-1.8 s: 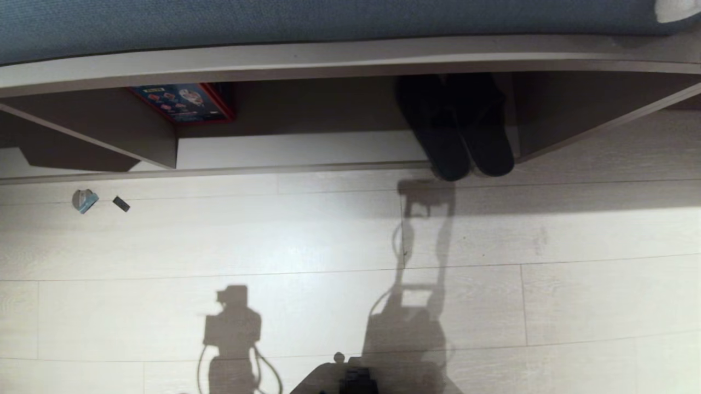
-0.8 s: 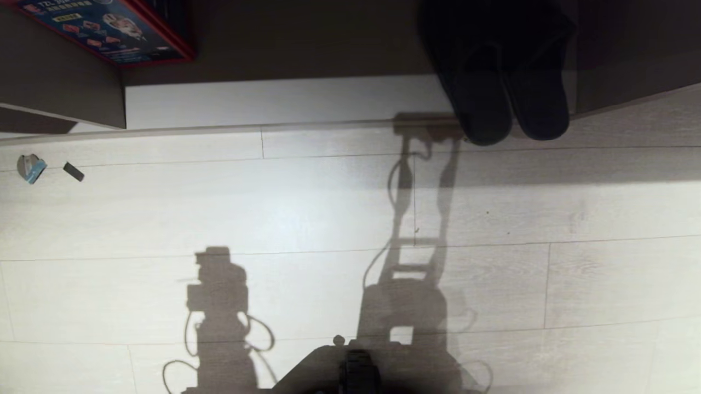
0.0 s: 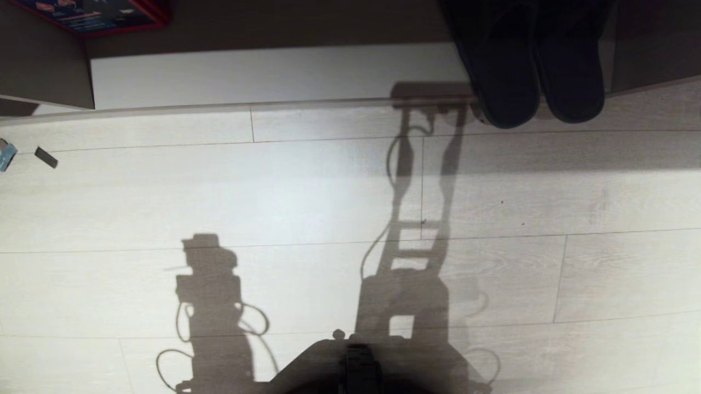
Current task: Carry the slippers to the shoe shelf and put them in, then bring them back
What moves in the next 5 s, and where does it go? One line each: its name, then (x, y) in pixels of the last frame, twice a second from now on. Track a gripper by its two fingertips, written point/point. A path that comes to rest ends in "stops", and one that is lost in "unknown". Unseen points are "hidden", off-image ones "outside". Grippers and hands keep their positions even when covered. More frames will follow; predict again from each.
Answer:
robot's right gripper: outside outside (614, 201)/(625, 196) (571, 135)/(619, 113) (560, 101)/(625, 74) (549, 82)/(620, 56) (532, 66)/(605, 45) (522, 41)/(597, 24) (515, 30)/(577, 18) (539, 21)/(542, 21) (540, 19)/(542, 19)

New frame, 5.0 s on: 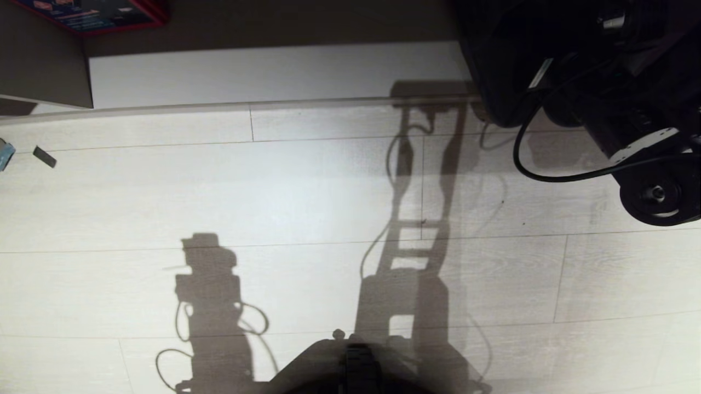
dark slipper (left foot): (495, 43) (485, 43) (481, 44) (481, 33) (482, 30) (482, 28) (482, 26) (490, 24) (493, 24) (499, 24) (518, 59)
dark slipper (right foot): (560, 41) (559, 41) (555, 41) (552, 32) (551, 28) (551, 27) (549, 25) (550, 23) (551, 23) (560, 22) (586, 54)
robot's right gripper: (540, 19)/(542, 19) (533, 20)/(546, 17) (506, 37)/(553, 26) (496, 20)/(557, 7) (497, 10)/outside outside outside outside outside outside (546, 20)/(549, 19)

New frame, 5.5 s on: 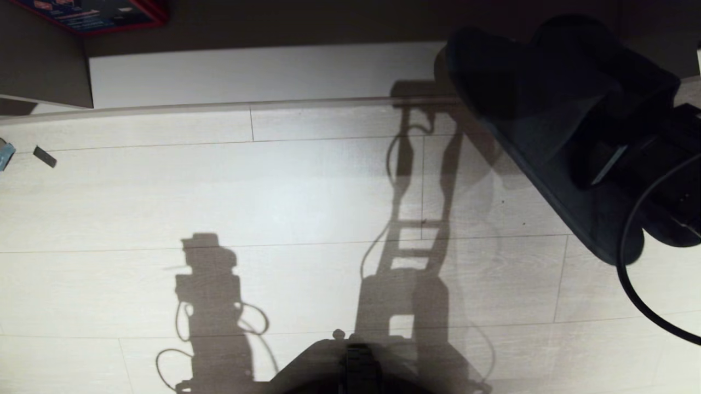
dark slipper (left foot): (542, 142) hidden hidden (674, 372) (648, 387) stops
dark slipper (right foot): (623, 125) hidden hidden (700, 339) (699, 373) (699, 378) stops
robot's right gripper: (563, 98)/(566, 98) (663, 165)/(666, 164) outside outside outside stops

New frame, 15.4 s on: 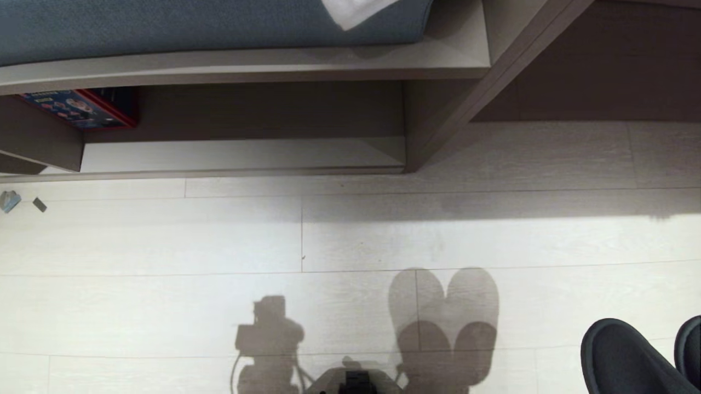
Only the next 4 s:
dark slipper (left foot): (645, 391) (645, 391) (644, 391) (649, 383) (664, 318) (617, 213) (566, 173) (540, 182) (525, 187)
dark slipper (right foot): (700, 379) (699, 379) (699, 379) (698, 379) hidden (679, 199) (642, 176) (611, 181) (592, 185)
robot's right gripper: outside outside outside outside outside (628, 165)/(631, 164) (585, 148)/(588, 148) (557, 168)/(560, 168) (543, 160)/(545, 160)

